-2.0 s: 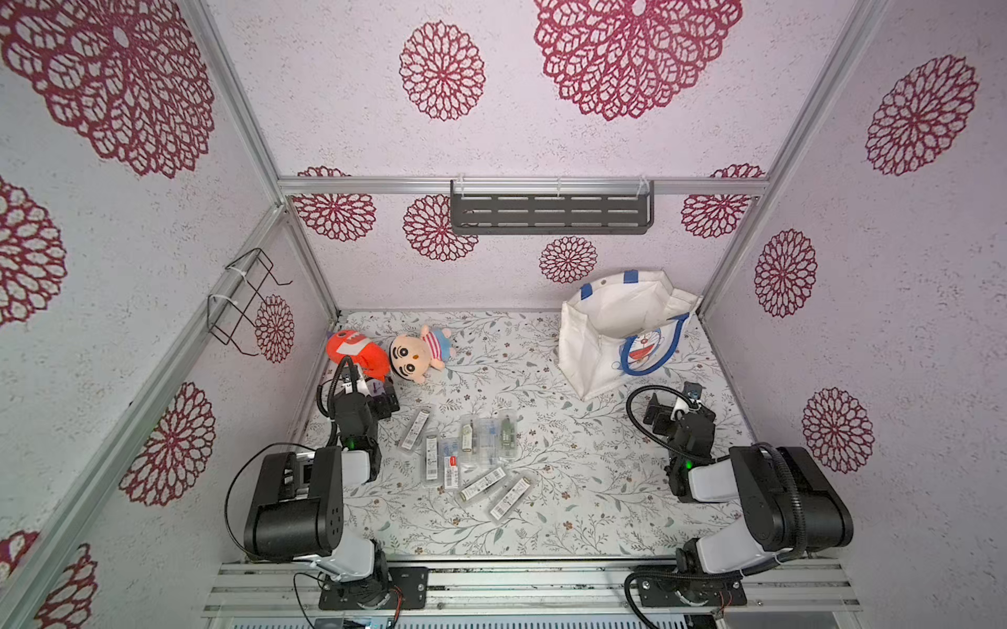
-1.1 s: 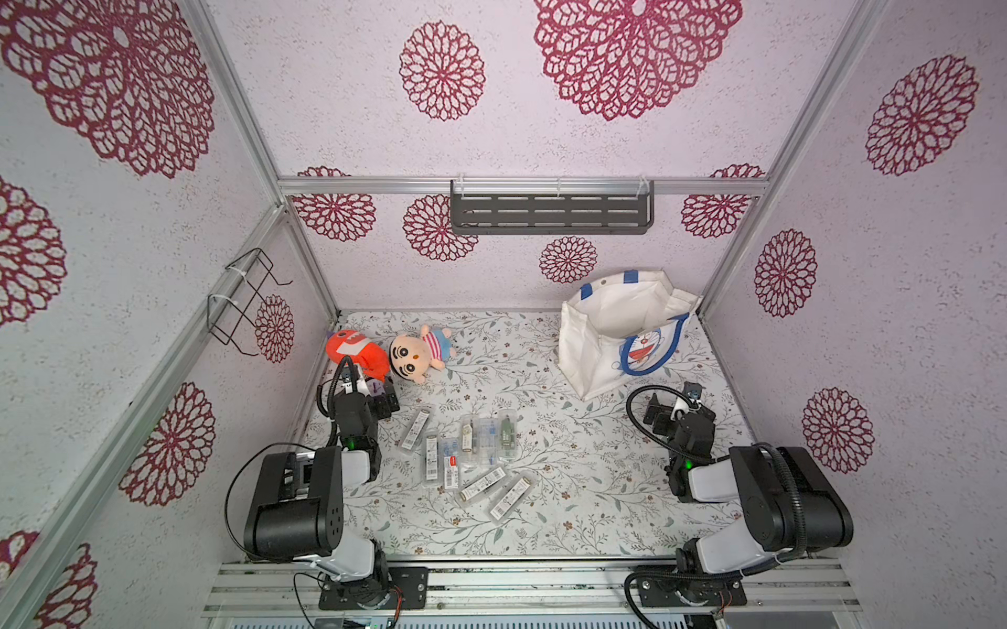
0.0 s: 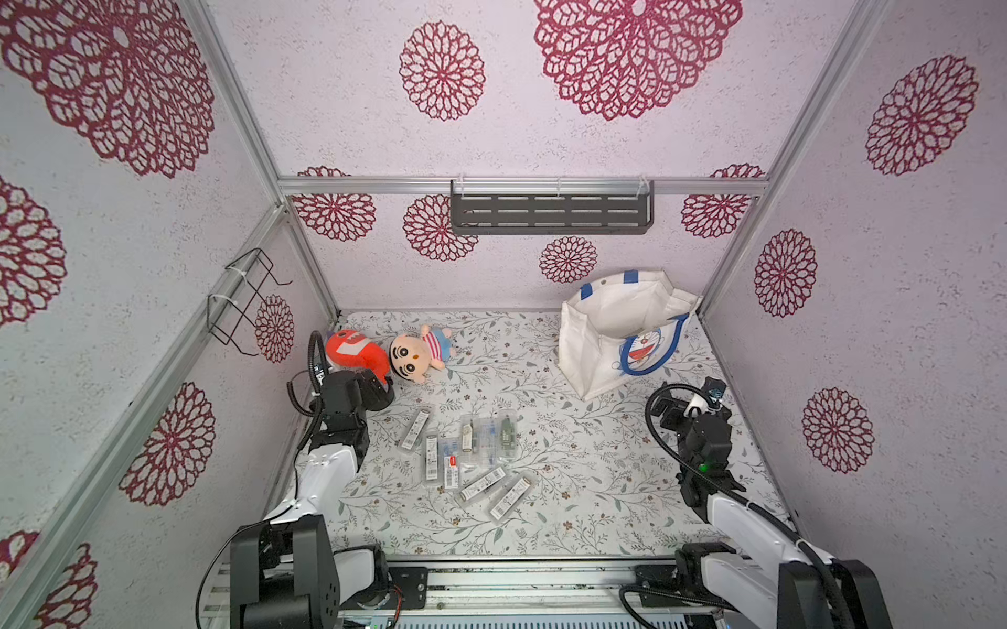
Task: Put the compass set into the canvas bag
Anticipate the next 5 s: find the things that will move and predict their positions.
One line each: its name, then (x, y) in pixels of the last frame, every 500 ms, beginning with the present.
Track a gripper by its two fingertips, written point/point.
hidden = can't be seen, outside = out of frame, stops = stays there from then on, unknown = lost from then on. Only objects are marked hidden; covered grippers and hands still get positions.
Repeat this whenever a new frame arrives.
clear compass case with white label: (414, 429) (414, 429) (414, 429) (414, 429) (412, 431) (410, 431) (409, 432) (408, 432) (409, 431) (465, 400) (496, 386)
robot's left gripper: (330, 395)/(367, 373) (374, 405)/(413, 387) (397, 420)/(435, 412) (389, 422)/(423, 419) (391, 432)/(423, 433) (395, 428)/(426, 429) (392, 432)/(421, 432) (398, 436)/(417, 434) (401, 432)/(419, 430) (451, 396)/(469, 400) (491, 390)/(506, 399)
robot's right gripper: (664, 385)/(706, 397) (642, 396)/(677, 404) (596, 411)/(625, 408) (552, 428)/(576, 416) (542, 429)/(565, 417) (539, 431)/(561, 418) (537, 433)/(558, 421) (534, 430)/(555, 418) (534, 418)/(557, 407) (533, 396)/(557, 392) (519, 386)/(537, 386)

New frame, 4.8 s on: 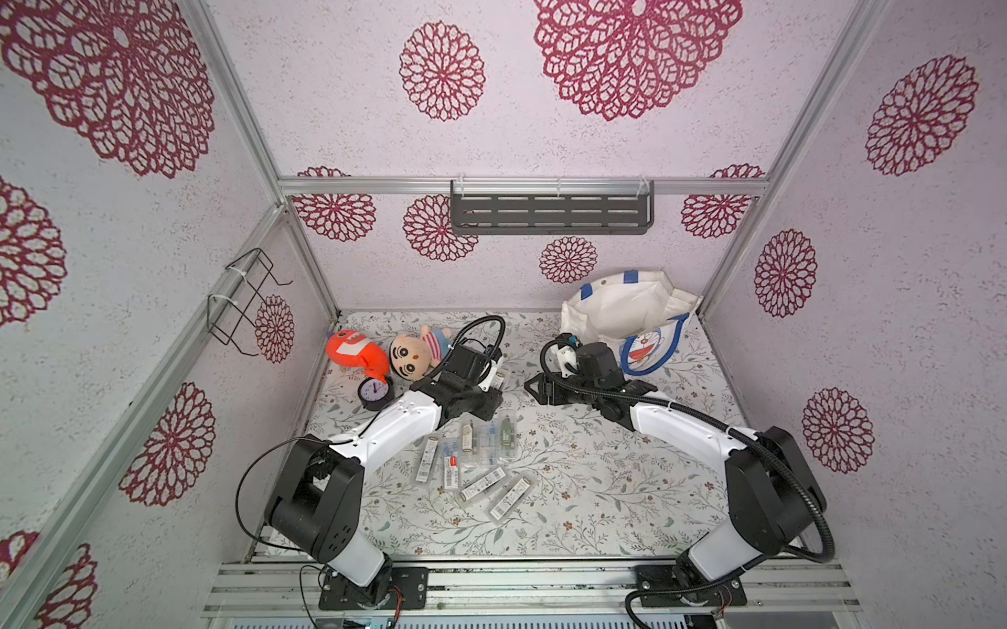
clear compass case with white label: (494, 387) (500, 386) (504, 385) (506, 385) (517, 380) (557, 335) (610, 303) hidden hidden hidden hidden
robot's left gripper: (483, 393)/(500, 401) (493, 391)/(509, 400) (497, 389)/(512, 398) (498, 388)/(514, 397) (489, 386)/(515, 401) (468, 381)/(497, 392) (459, 384)/(489, 392) (458, 387)/(488, 394) (457, 388)/(487, 395) (453, 390)/(483, 396) (444, 402)/(475, 405)
robot's right gripper: (525, 386)/(546, 385) (513, 382)/(527, 384) (508, 378)/(518, 380) (507, 378)/(512, 379) (514, 381)/(519, 381) (567, 317)/(574, 318) (634, 271)/(642, 273) (621, 309)/(628, 310) (613, 325)/(620, 326) (601, 348)/(608, 348) (591, 363)/(601, 363)

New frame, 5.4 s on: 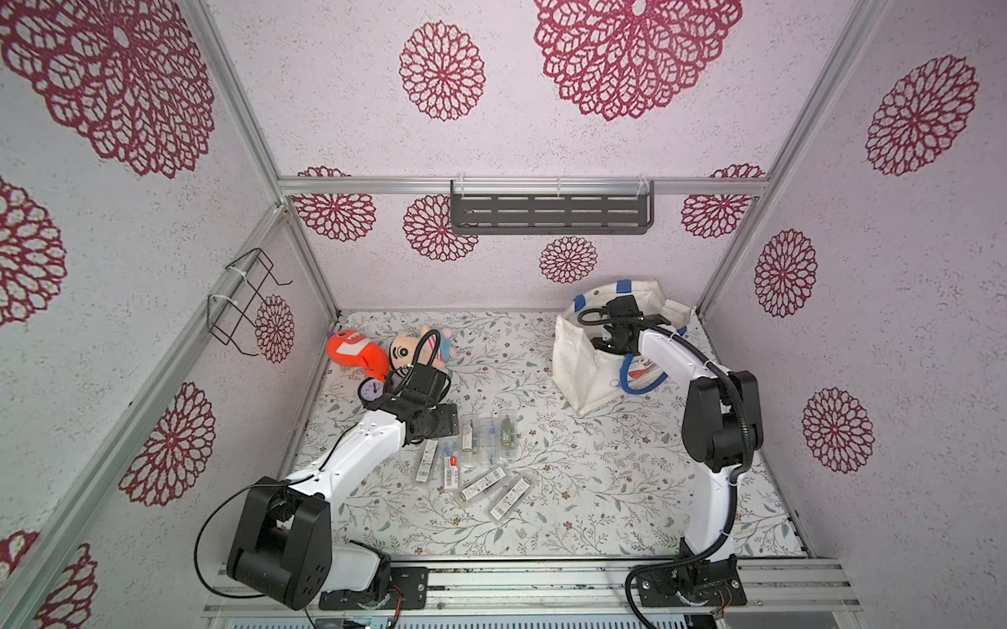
clear compass case with white label: (426, 459) (426, 459) (426, 459) (426, 460) hidden hidden (480, 398) (497, 384) (500, 382) (503, 379) (523, 360)
robot's left gripper: (416, 428)/(451, 423) (403, 454)/(436, 444) (405, 469)/(436, 460) (412, 472)/(437, 465) (417, 466)/(437, 461) (439, 432)/(459, 432) (477, 405)/(495, 410) (488, 393)/(506, 400) (492, 389)/(510, 396) (488, 388)/(515, 398) (479, 389)/(511, 402)
robot's right gripper: (589, 360)/(609, 360) (609, 324)/(634, 324) (617, 325)/(642, 325) (615, 328)/(639, 329) (611, 328)/(634, 330) (611, 321)/(633, 322) (557, 347)/(575, 346) (514, 370)/(530, 370) (500, 374)/(510, 373) (501, 375)/(506, 375) (516, 346)/(522, 345)

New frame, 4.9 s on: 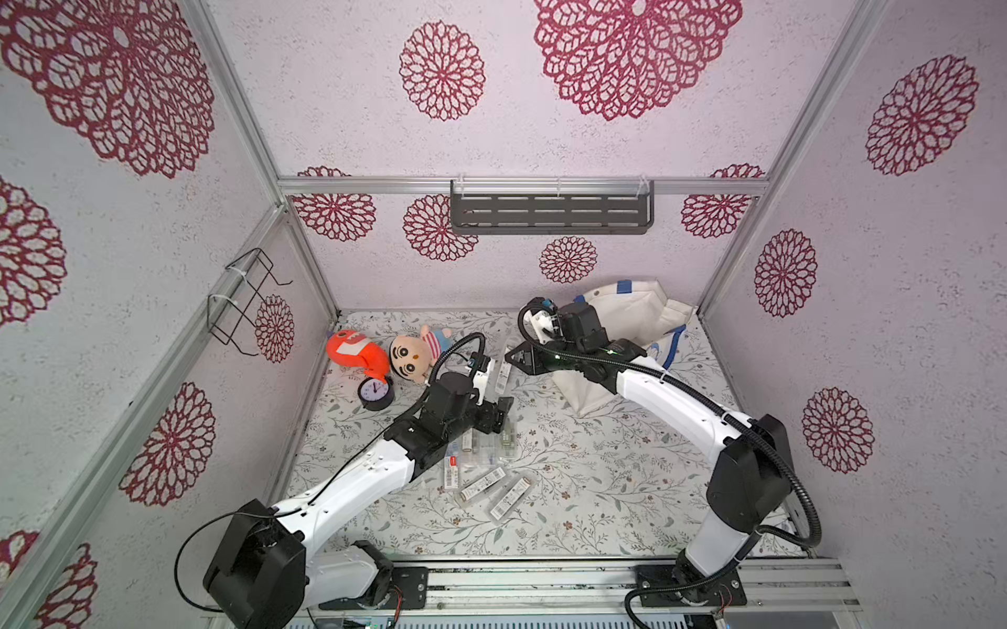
clear compass case with white label: (505, 371) (593, 316) (623, 326) hidden hidden hidden hidden hidden hidden hidden hidden
robot's left gripper: (481, 388)/(512, 401) (479, 393)/(511, 406) (479, 398)/(510, 411) (475, 404)/(507, 416) (473, 405)/(505, 417) (469, 405)/(501, 416) (460, 410)/(493, 419) (433, 434)/(469, 431) (430, 465)/(466, 457) (433, 481)/(463, 475) (438, 475)/(459, 471)
robot's right gripper: (508, 357)/(513, 356) (601, 300)/(608, 300) (623, 317)/(630, 318) (611, 337)/(618, 337) (613, 340)/(620, 340) (606, 343)/(613, 344) (601, 343)/(618, 345) (621, 318)/(645, 320) (584, 349)/(606, 346) (567, 356)/(586, 352) (564, 357)/(582, 353)

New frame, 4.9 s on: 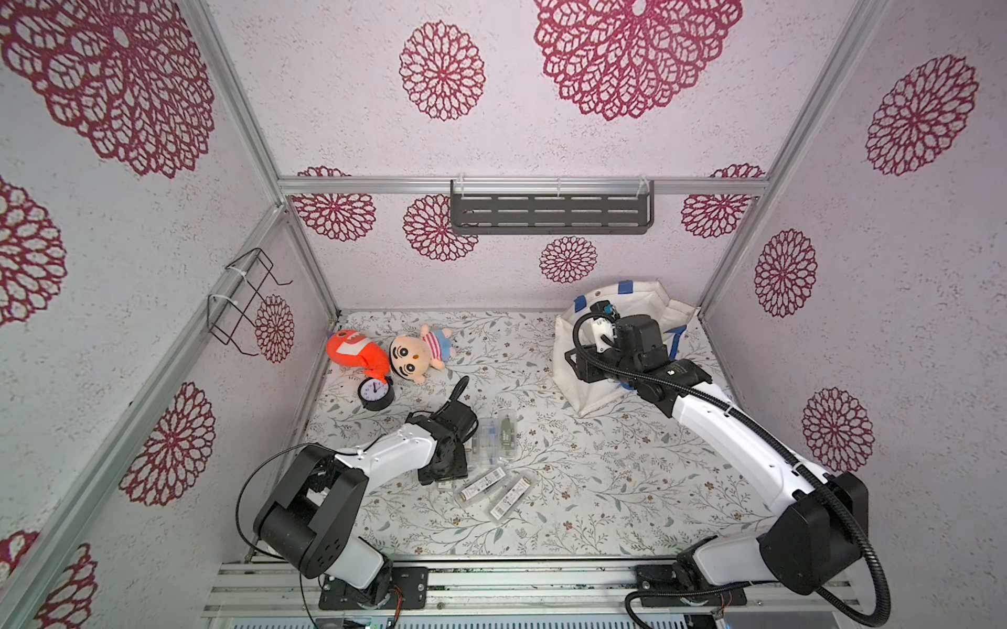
clear case with red compass: (447, 465) (447, 464) (469, 421) (488, 393) (494, 388) (498, 387) (500, 387) (534, 347) (595, 308) hidden hidden
robot's left gripper: (436, 478)/(459, 473) (439, 471)/(457, 468) (459, 427)/(477, 428) (483, 401)/(500, 406) (489, 399)/(506, 404) (491, 397)/(508, 403) (486, 396)/(514, 405) (477, 400)/(508, 410) (471, 408)/(502, 416) (469, 414)/(500, 421) (467, 416)/(498, 423)
robot's right gripper: (565, 356)/(583, 353) (559, 362)/(576, 359) (542, 368)/(558, 366) (515, 372)/(530, 370) (495, 382)/(507, 381) (495, 383)/(502, 382) (497, 383)/(502, 382) (528, 344)/(534, 343) (619, 299)/(626, 300) (620, 322)/(626, 323) (616, 338)/(623, 339)

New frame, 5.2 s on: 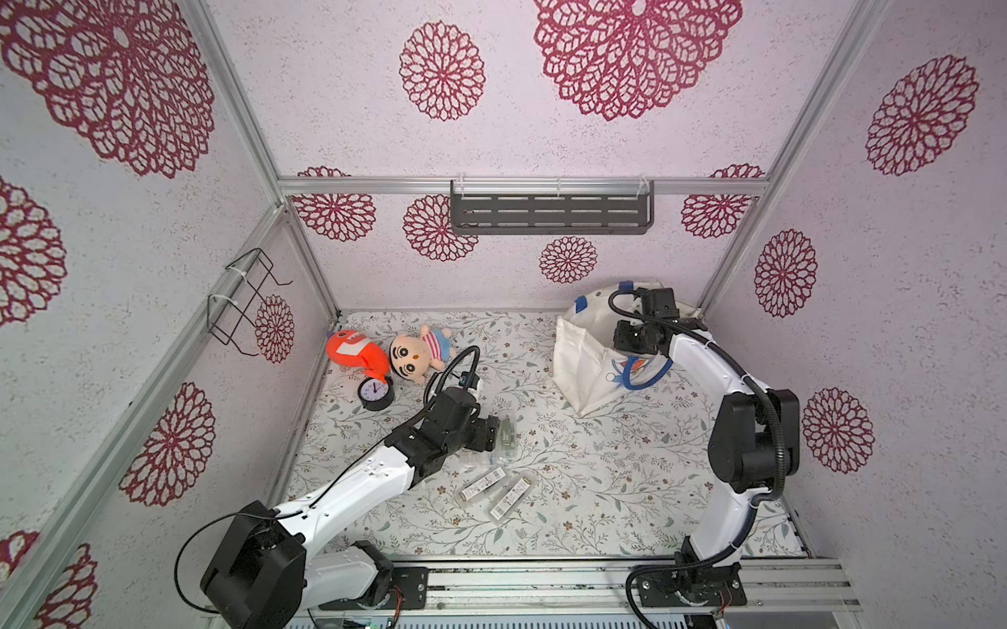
clear compass case with white label: (510, 498) (510, 498) (510, 498) (510, 498) (510, 498) (510, 498) (510, 492) (508, 461) (505, 402) (509, 390) (514, 378)
robot's left gripper: (467, 416)/(498, 423) (464, 417)/(495, 422) (448, 435)/(480, 434) (468, 475)/(498, 485) (495, 487)/(520, 502) (500, 495)/(523, 511) (501, 495)/(519, 506) (505, 452)/(523, 462) (499, 389)/(517, 397) (504, 380)/(522, 389) (506, 379)/(524, 388)
robot's right gripper: (616, 338)/(624, 340) (617, 332)/(630, 335) (616, 309)/(632, 310) (601, 356)/(617, 354) (604, 367)/(621, 366) (604, 369)/(620, 367) (603, 369)/(620, 367) (603, 363)/(620, 362) (563, 357)/(579, 354) (521, 362)/(535, 359) (515, 364)/(521, 363)

